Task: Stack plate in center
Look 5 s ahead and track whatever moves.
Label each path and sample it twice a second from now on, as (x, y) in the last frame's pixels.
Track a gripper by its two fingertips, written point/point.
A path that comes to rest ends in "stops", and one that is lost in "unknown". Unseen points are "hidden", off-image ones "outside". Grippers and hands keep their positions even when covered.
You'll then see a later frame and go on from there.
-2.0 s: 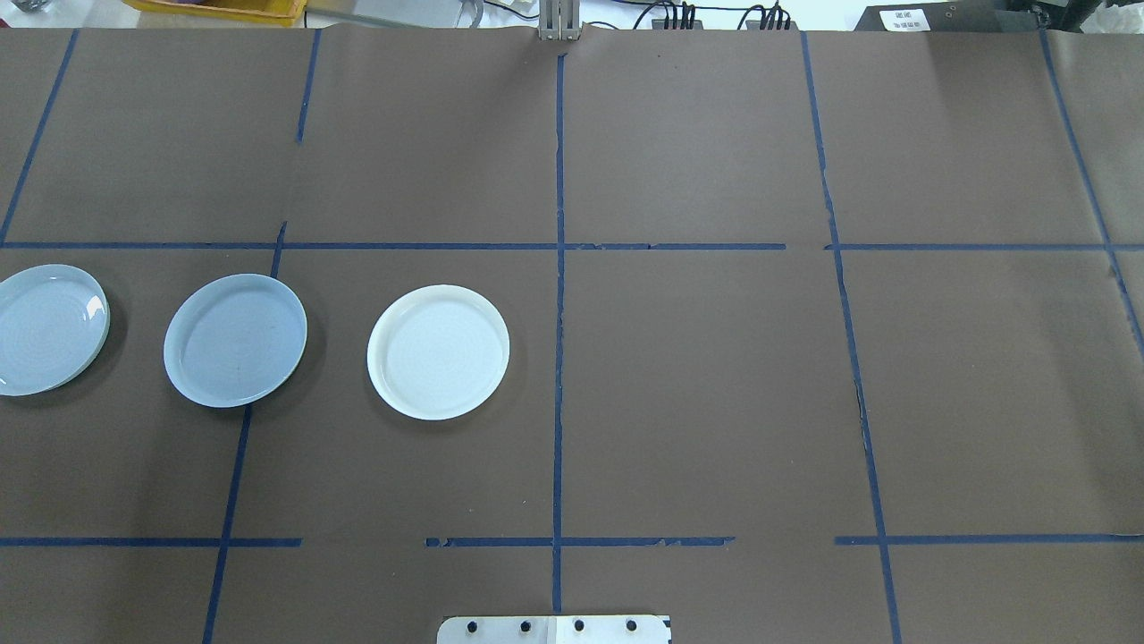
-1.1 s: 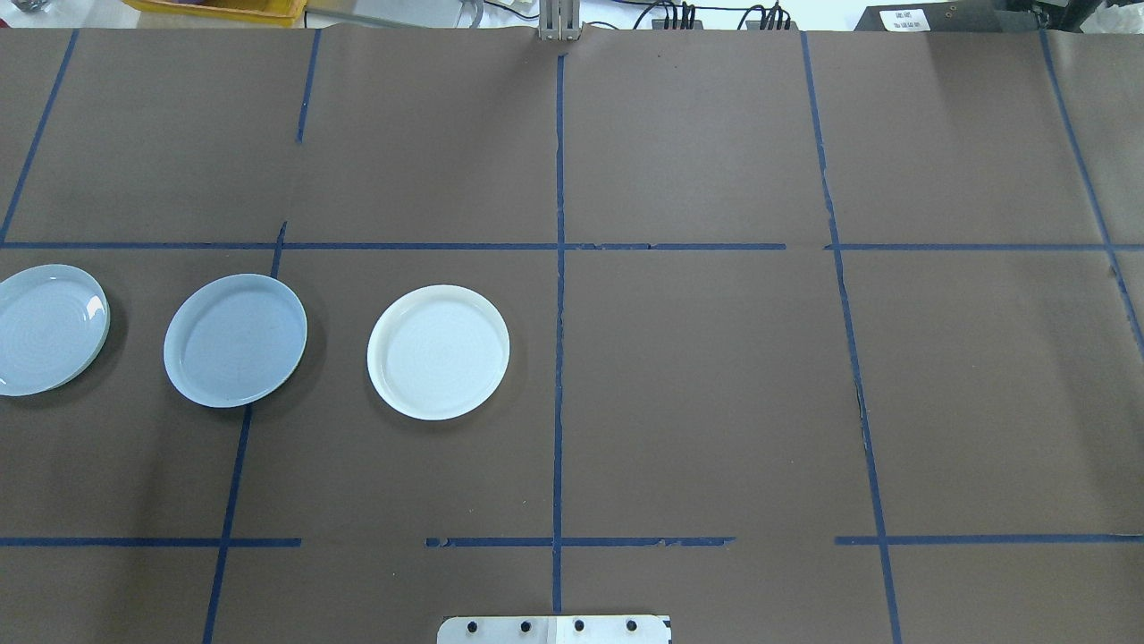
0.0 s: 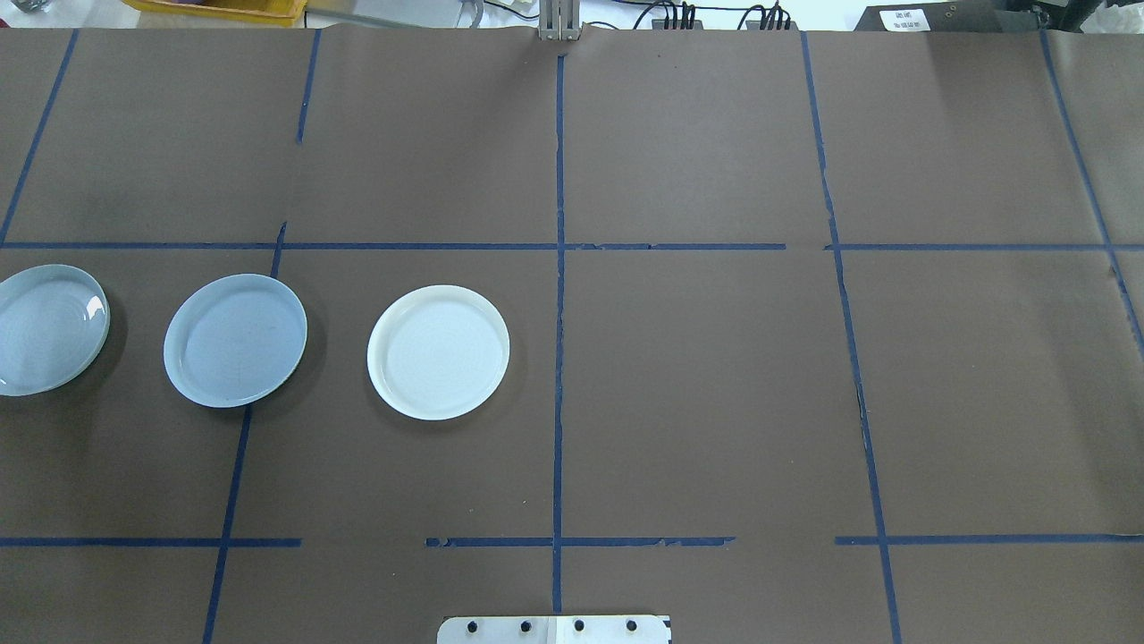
light blue plate: (38, 329) (38, 329) (38, 329) (38, 320) (35, 304) (61, 256) (154, 286) (209, 313) (233, 332) stops
black gripper: outside outside outside outside outside outside (93, 304)/(89, 309) (147, 328)/(143, 334) (177, 333)/(168, 342) (245, 300)/(200, 330) (309, 292)/(256, 327)

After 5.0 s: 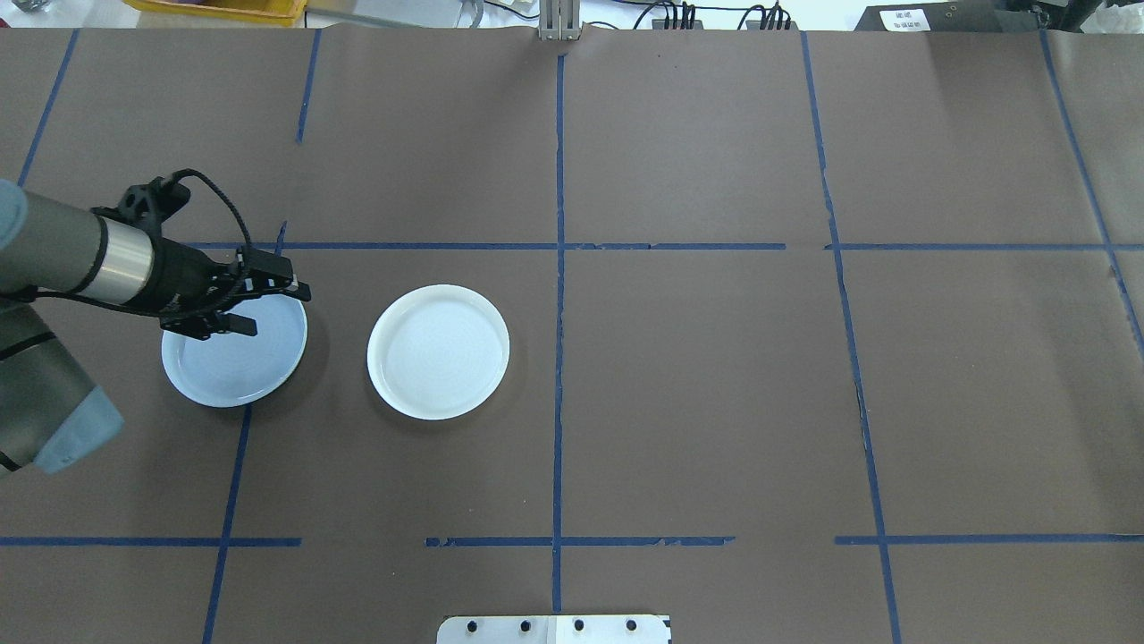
white plate: (438, 352) (438, 352) (440, 353) (445, 350) (405, 324) (284, 316) (226, 323) (212, 324) (208, 325) (227, 335) (232, 338)
black gripper: (309, 292)/(256, 327) (400, 345)/(350, 373) (396, 368)/(375, 378) (386, 371)/(381, 375) (343, 343)/(339, 349) (219, 326)/(215, 332) (162, 330)/(158, 336) (149, 332)/(145, 338) (146, 334)/(142, 339) (158, 329)/(125, 343) (134, 302)/(80, 326)

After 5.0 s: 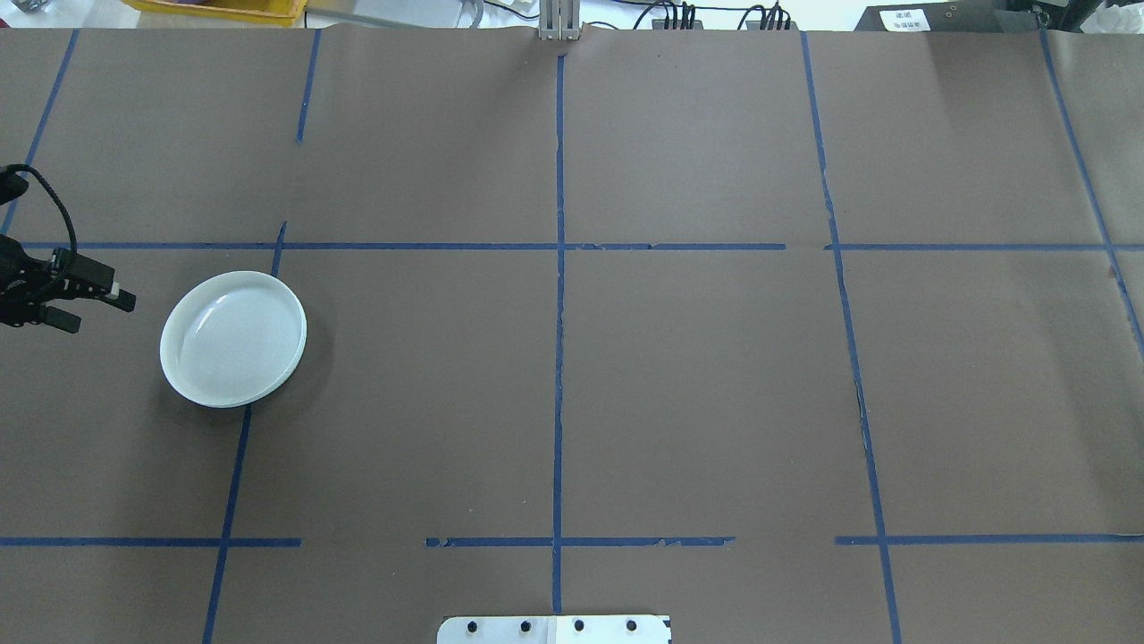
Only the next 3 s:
black gripper: (134, 302)/(80, 326) (43, 291)/(6, 314) outside outside outside outside outside

